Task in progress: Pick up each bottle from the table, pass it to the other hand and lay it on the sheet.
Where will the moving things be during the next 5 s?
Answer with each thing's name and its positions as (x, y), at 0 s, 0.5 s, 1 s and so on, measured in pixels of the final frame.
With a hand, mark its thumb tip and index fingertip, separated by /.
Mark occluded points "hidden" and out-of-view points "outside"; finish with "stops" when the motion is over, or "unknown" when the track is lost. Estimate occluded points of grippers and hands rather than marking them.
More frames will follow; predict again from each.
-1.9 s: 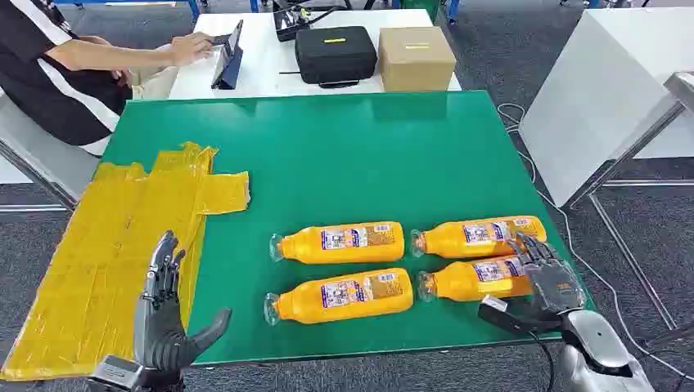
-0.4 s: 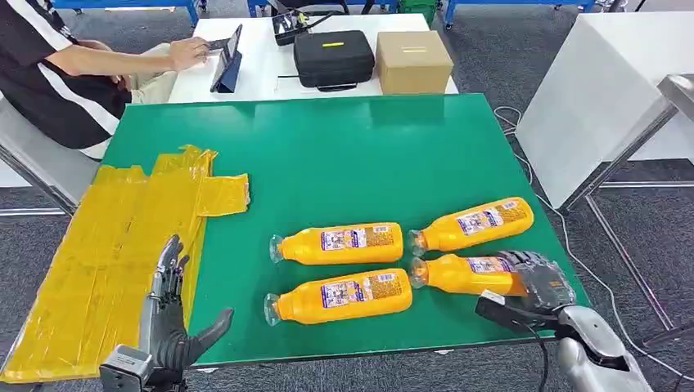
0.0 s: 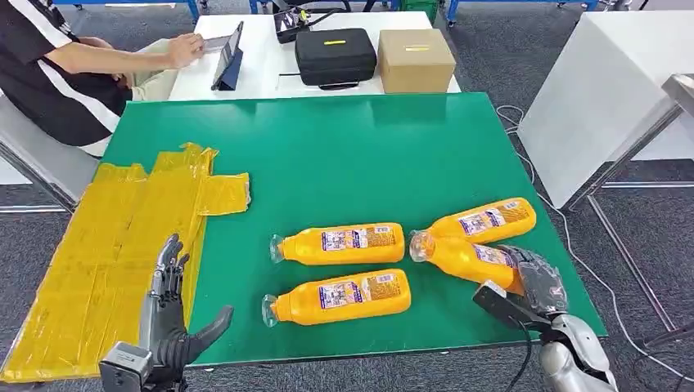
orange detergent bottle: (473, 263) (477, 254) (450, 256) (402, 255) (343, 255) (312, 258) (301, 256) (294, 245) (291, 234) (255, 238) (211, 245)
left robot hand: (230, 308)/(176, 235) (230, 305)/(176, 235) (260, 311)/(218, 237) (279, 317)/(250, 236) (305, 309)/(284, 217) (319, 298)/(298, 203) (322, 290)/(301, 193) (319, 273)/(299, 180) (318, 258)/(303, 193) (281, 256)/(261, 203) (236, 256)/(208, 211)
right robot hand: (497, 292)/(493, 246) (499, 287)/(502, 247) (442, 285)/(468, 247) (398, 287)/(419, 234) (346, 290)/(355, 226) (326, 295)/(325, 228) (320, 295)/(317, 230) (307, 291)/(317, 228) (300, 283)/(319, 221) (318, 279)/(347, 216) (342, 275)/(381, 210)
person's right hand: (198, 42)/(204, 38) (195, 43)/(201, 39) (196, 42)/(202, 38) (195, 40)/(201, 36) (200, 42)/(206, 38) (206, 46)/(216, 44) (170, 40)/(169, 32) outside outside outside outside
person's left hand: (114, 77)/(121, 86) (115, 77)/(124, 86) (115, 77)/(124, 86) (115, 76)/(124, 84) (115, 75)/(124, 84) (115, 74)/(124, 83) (147, 51)/(160, 51) (154, 22)/(167, 24) (207, 25)/(223, 24) (219, 27)/(237, 25) (218, 28)/(236, 25)

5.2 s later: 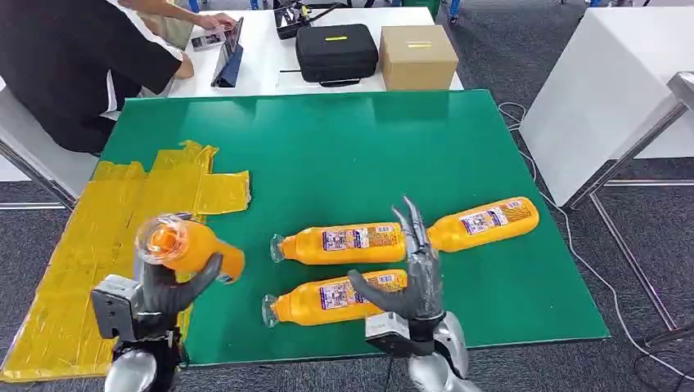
orange detergent bottle: (193, 248) (184, 269) (167, 282) (145, 284) (160, 282) (183, 266) (186, 258) (185, 271) (184, 280) (185, 275) (185, 272)
left robot hand: (218, 256)/(186, 214) (217, 294)/(215, 245) (208, 306)/(214, 259) (192, 299)/(194, 251) (205, 299)/(201, 250) (224, 300)/(207, 243) (235, 300)/(210, 245) (229, 292)/(194, 232) (225, 287)/(181, 221) (227, 292)/(176, 222) (231, 292)/(178, 220)
right robot hand: (351, 274)/(395, 208) (393, 290)/(443, 228) (403, 296)/(452, 233) (398, 295)/(447, 233) (392, 294)/(440, 230) (388, 290)/(434, 225) (388, 289)/(433, 226) (390, 291)/(437, 228) (400, 291)/(442, 230) (445, 285)/(457, 225) (476, 278)/(470, 219)

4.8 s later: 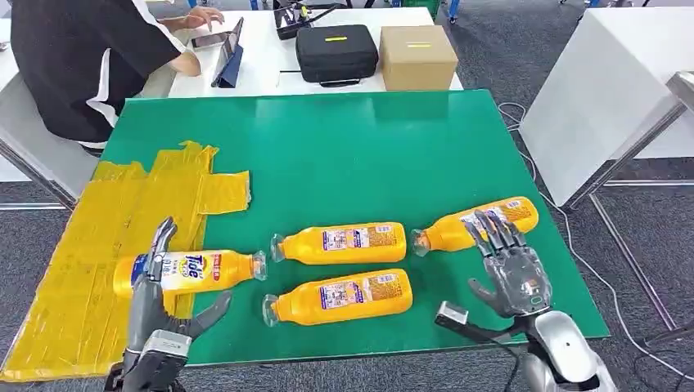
orange detergent bottle: (477, 226) (477, 226) (477, 226) (477, 226) (478, 223) (468, 226) (462, 230) (455, 233) (457, 233) (460, 235) (479, 222)
orange detergent bottle: (340, 244) (340, 244) (340, 244) (340, 244) (340, 244) (339, 244) (333, 242) stops
left robot hand: (229, 295)/(173, 222) (235, 289)/(185, 218) (242, 284)/(196, 214) (247, 278)/(203, 211) (254, 277)/(211, 211) (257, 278)/(217, 214) (258, 277)/(217, 214) (258, 275)/(218, 213) (257, 267)/(219, 206) (262, 266)/(226, 206) (260, 269)/(221, 213)
right robot hand: (472, 282)/(466, 222) (483, 272)/(477, 214) (493, 262)/(487, 207) (497, 251)/(500, 201) (501, 240)/(506, 198) (493, 240)/(493, 200) (491, 242)/(489, 205) (488, 244)/(484, 210) (488, 244)/(486, 211) (493, 246)/(493, 214) (509, 236)/(515, 203)
person's left hand: (209, 28)/(223, 21) (210, 29)/(226, 24) (210, 30)/(229, 27) (208, 26)/(221, 25) (209, 31)/(227, 26) (206, 34)/(230, 30) (202, 39)/(231, 31) (197, 44)/(233, 31) (205, 41)/(236, 35) (210, 40)/(241, 31) (215, 35)/(237, 30)

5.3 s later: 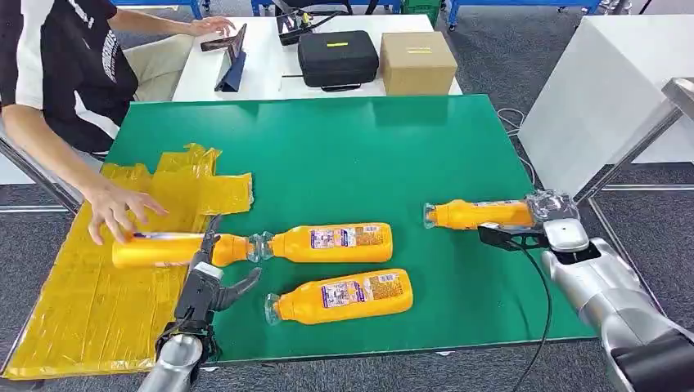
orange detergent bottle: (184, 250) (182, 136) (192, 126) (200, 117) stops
orange detergent bottle: (490, 214) (466, 199) (453, 201) (431, 206) (374, 222) (346, 227) (317, 232) (302, 233) stops
left robot hand: (259, 271)/(219, 217) (252, 286)/(211, 231) (255, 287)/(219, 229) (265, 286)/(233, 222) (297, 275)/(271, 192) (304, 275)/(279, 186) (311, 274)/(287, 181) (316, 273)/(292, 177) (316, 270)/(291, 184) (317, 268)/(287, 201) (317, 270)/(286, 206)
right robot hand: (518, 231)/(528, 196) (503, 234)/(518, 187) (474, 237)/(491, 188) (441, 242)/(455, 188) (388, 258)/(384, 185) (360, 266)/(363, 199) (331, 274)/(343, 213) (312, 280)/(332, 224) (308, 282)/(334, 227) (305, 285)/(335, 228) (301, 292)/(336, 232)
person's right hand: (167, 212)/(145, 223) (150, 123)/(161, 156) outside outside outside outside outside outside outside outside outside

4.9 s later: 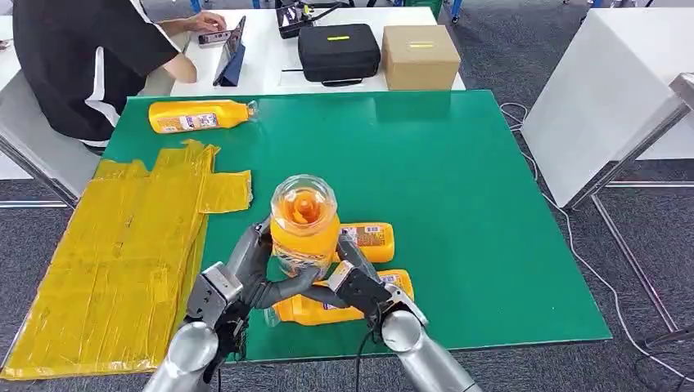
orange detergent bottle: (305, 228) (273, 225) (224, 228) (182, 235) (165, 236) (168, 239) (168, 245) (152, 248) (143, 249) stops
left robot hand: (317, 270)/(286, 206) (287, 259)/(249, 206) (237, 254)/(209, 210) (194, 258)/(184, 214) (177, 254)/(171, 214) (179, 258)/(179, 217) (177, 264)/(179, 226) (164, 264)/(160, 227) (158, 261)/(149, 224) (162, 262)/(147, 215) (167, 264)/(149, 210)
right robot hand: (303, 289)/(335, 233) (321, 275)/(357, 203) (351, 271)/(388, 195) (375, 282)/(416, 210) (386, 282)/(431, 207) (386, 283)/(431, 207) (382, 290)/(421, 215) (379, 292)/(413, 217) stops
person's left hand: (213, 27)/(226, 26) (213, 28)/(227, 27) (213, 28)/(227, 28) (213, 28)/(228, 28) (213, 28)/(228, 28) (211, 29)/(228, 28) (201, 32)/(228, 26) stops

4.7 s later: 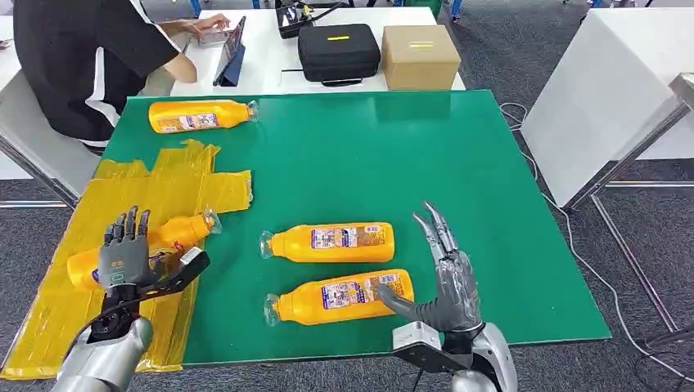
left robot hand: (165, 263)/(147, 210) (168, 264)/(151, 210) (207, 264)/(197, 206) (255, 266)/(240, 201) (268, 275)/(242, 202) (264, 287)/(232, 206) (264, 293)/(230, 206) (274, 288)/(247, 201) (278, 284)/(251, 197) (283, 284)/(256, 197) (288, 283)/(262, 200)
right robot hand: (381, 288)/(414, 214) (379, 288)/(413, 215) (378, 292)/(406, 220) (382, 298)/(402, 227) (383, 291)/(398, 221) (382, 275)/(392, 206) (374, 264)/(379, 196) (350, 266)/(347, 206) (334, 268)/(333, 218) (343, 261)/(348, 211) (362, 253)/(368, 201)

